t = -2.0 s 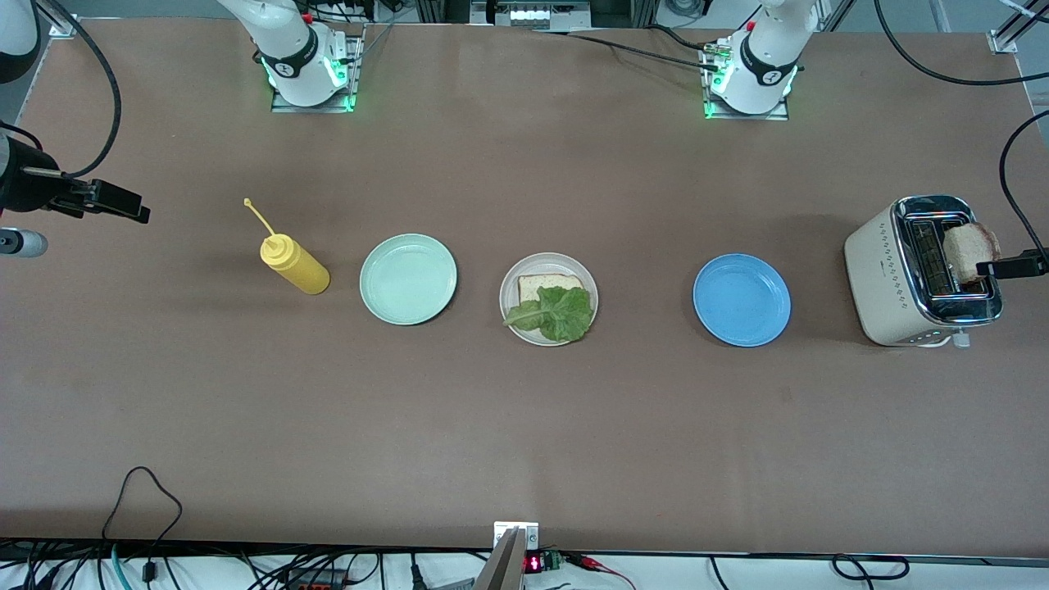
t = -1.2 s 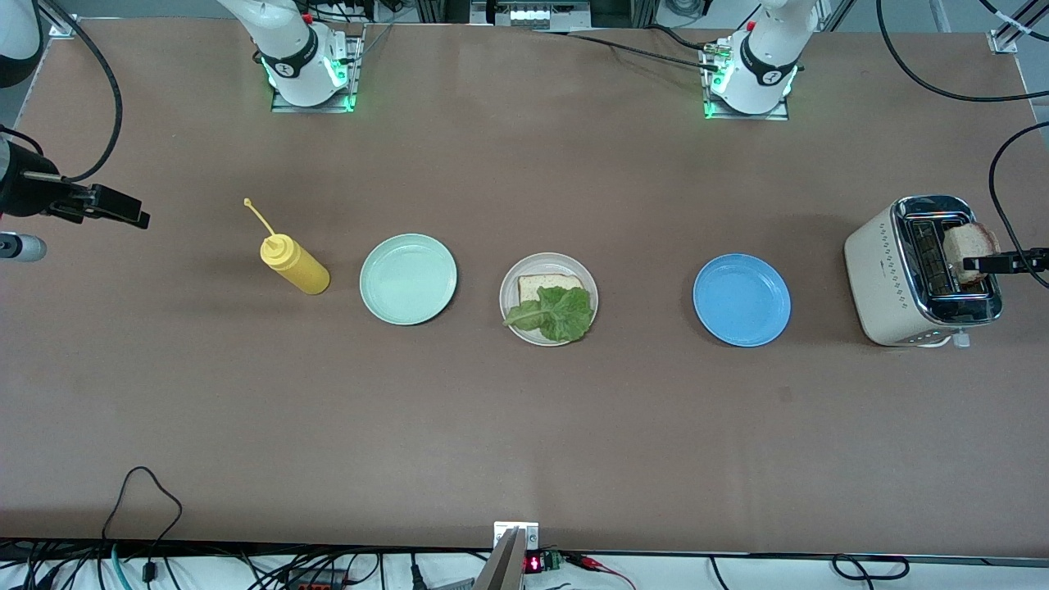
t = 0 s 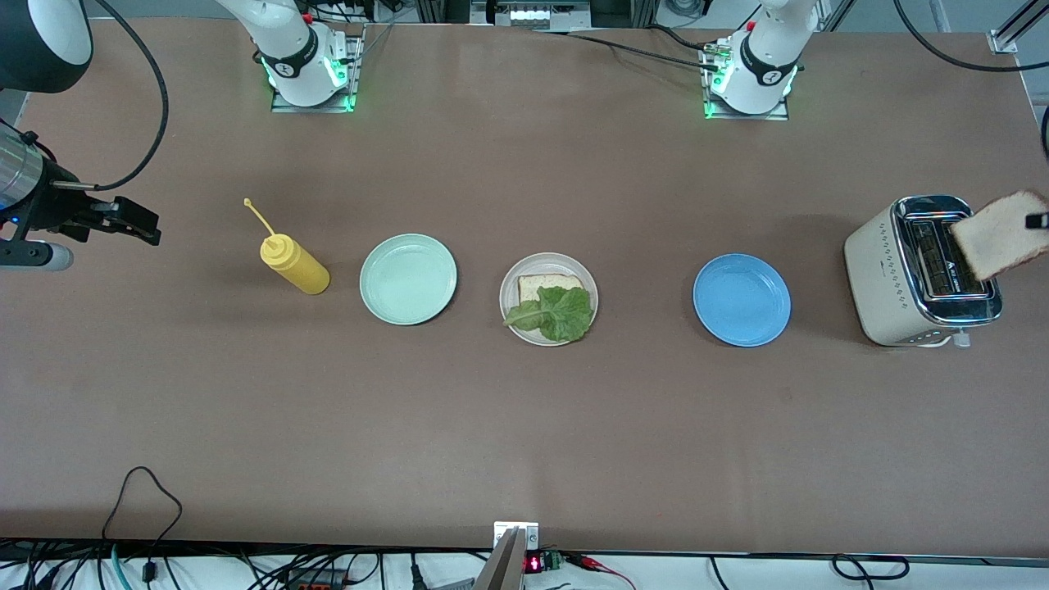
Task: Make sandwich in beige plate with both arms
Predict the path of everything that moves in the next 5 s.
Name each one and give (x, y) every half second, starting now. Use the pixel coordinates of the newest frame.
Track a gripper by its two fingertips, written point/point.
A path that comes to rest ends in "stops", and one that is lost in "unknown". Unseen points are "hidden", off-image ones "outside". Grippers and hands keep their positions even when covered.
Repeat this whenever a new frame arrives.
slice of toasted bread: (1001, 234) (916, 207) (713, 234) (602, 259) (562, 281) (547, 294) (532, 290) (536, 293) (546, 293) stops
robot's left gripper: (1026, 224)/(1031, 223) (934, 194)/(939, 196) (725, 223)/(729, 225) (605, 250)/(609, 252) (575, 277)/(578, 278) (552, 285)/(555, 285) (541, 281)/(543, 282) (547, 286)/(550, 287) (557, 287)/(560, 287) stops

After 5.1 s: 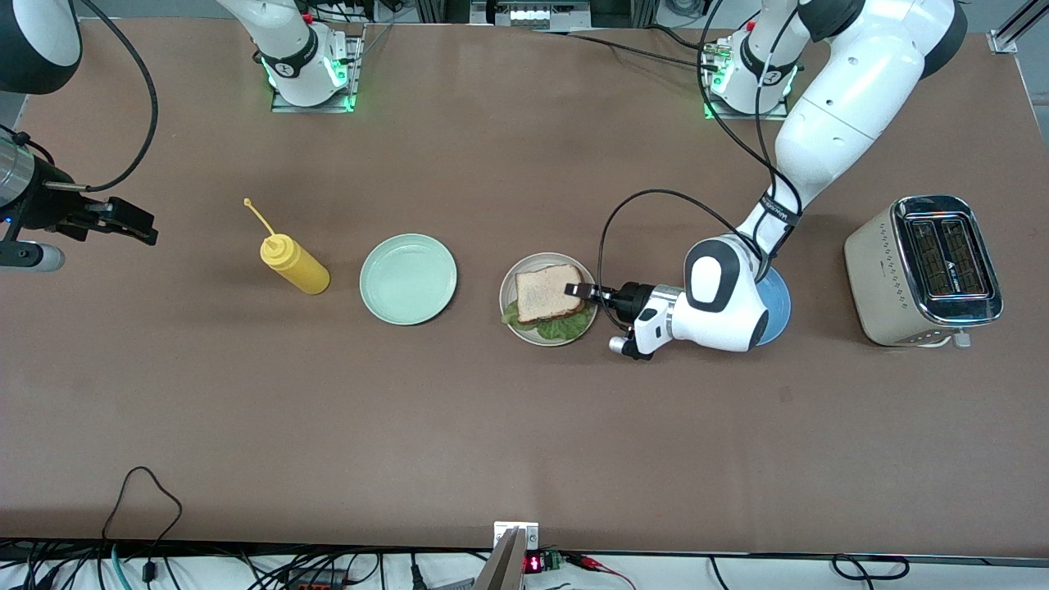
robot's left gripper: (564, 289)/(566, 290) (564, 297)/(575, 301) (564, 301)/(586, 309) (573, 307)/(594, 318) (626, 308)/(649, 320) (677, 305)/(705, 322) (739, 297)/(776, 319) (825, 287)/(879, 308) (875, 275)/(942, 285) (892, 234)/(958, 234) (880, 224)/(944, 225)

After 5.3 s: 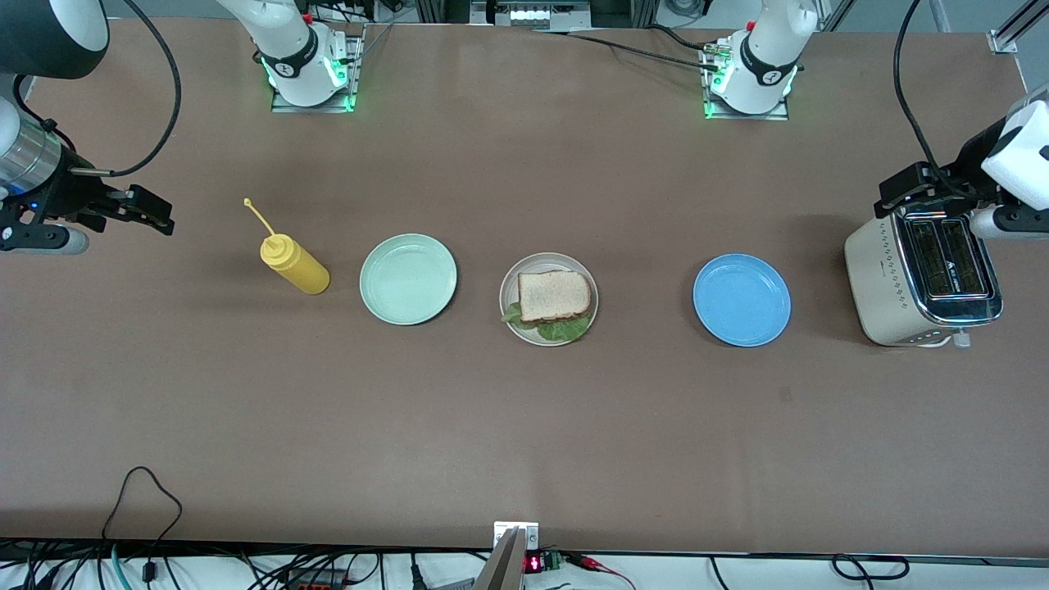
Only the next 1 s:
robot's left gripper: (878, 212)/(943, 213) (876, 193)/(940, 195) (881, 190)/(946, 191)

